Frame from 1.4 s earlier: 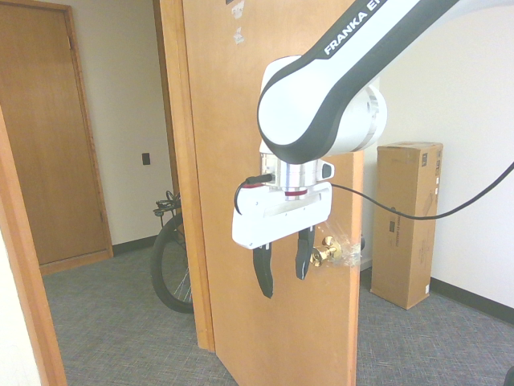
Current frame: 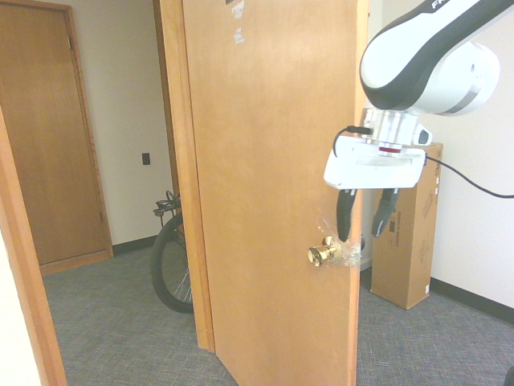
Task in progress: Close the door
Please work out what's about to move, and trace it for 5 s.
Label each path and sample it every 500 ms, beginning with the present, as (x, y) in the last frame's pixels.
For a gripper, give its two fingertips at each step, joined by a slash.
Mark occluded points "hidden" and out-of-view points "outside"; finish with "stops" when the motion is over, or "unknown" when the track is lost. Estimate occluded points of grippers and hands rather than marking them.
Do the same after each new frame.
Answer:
wooden door with brass knob: (278, 190) (278, 190) (278, 190) (278, 190) (278, 190) (278, 190) (274, 190) (239, 193) (155, 195) (138, 193) (139, 193)
white gripper with black fingers: (344, 241)/(375, 236) (393, 219)/(423, 219) (405, 197)/(434, 203) (387, 180)/(409, 194) (358, 171)/(369, 190) (355, 172)/(361, 183) (349, 177)/(352, 178) (278, 187)/(281, 189) (119, 211)/(123, 213) (88, 225)/(91, 227) (102, 217)/(105, 219)

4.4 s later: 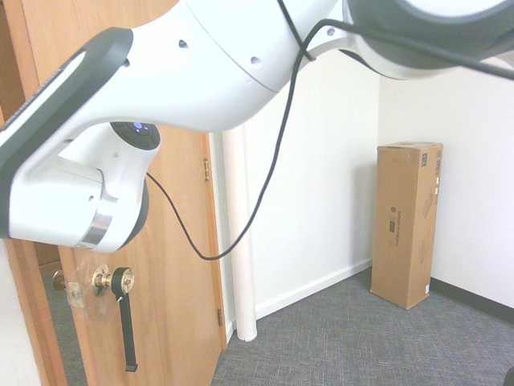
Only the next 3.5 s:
wooden door with brass knob: (137, 193) (139, 193) (140, 193) (140, 193) (133, 193) (123, 192) (117, 191) (117, 191)
white gripper with black fingers: (85, 227)/(88, 228) (99, 219)/(103, 220) (109, 205)/(113, 207) (106, 168)/(110, 170) (88, 175)/(92, 178) (69, 201)/(73, 203) (80, 220)/(84, 222) (108, 199)/(112, 201)

